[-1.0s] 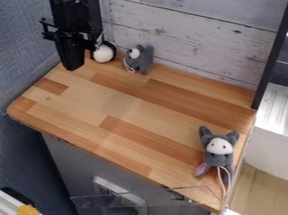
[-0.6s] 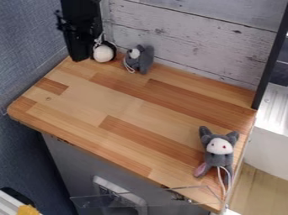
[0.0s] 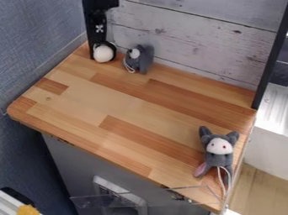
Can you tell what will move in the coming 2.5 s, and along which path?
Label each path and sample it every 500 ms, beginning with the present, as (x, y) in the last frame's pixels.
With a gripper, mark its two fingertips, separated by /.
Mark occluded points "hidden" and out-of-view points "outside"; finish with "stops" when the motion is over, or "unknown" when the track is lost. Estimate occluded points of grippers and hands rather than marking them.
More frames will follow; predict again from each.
black robot gripper: (99, 44)/(96, 42) (102, 36)/(96, 34) (97, 43)/(81, 35) (97, 55)/(85, 48) (97, 67)/(88, 60) (98, 76)/(90, 70)

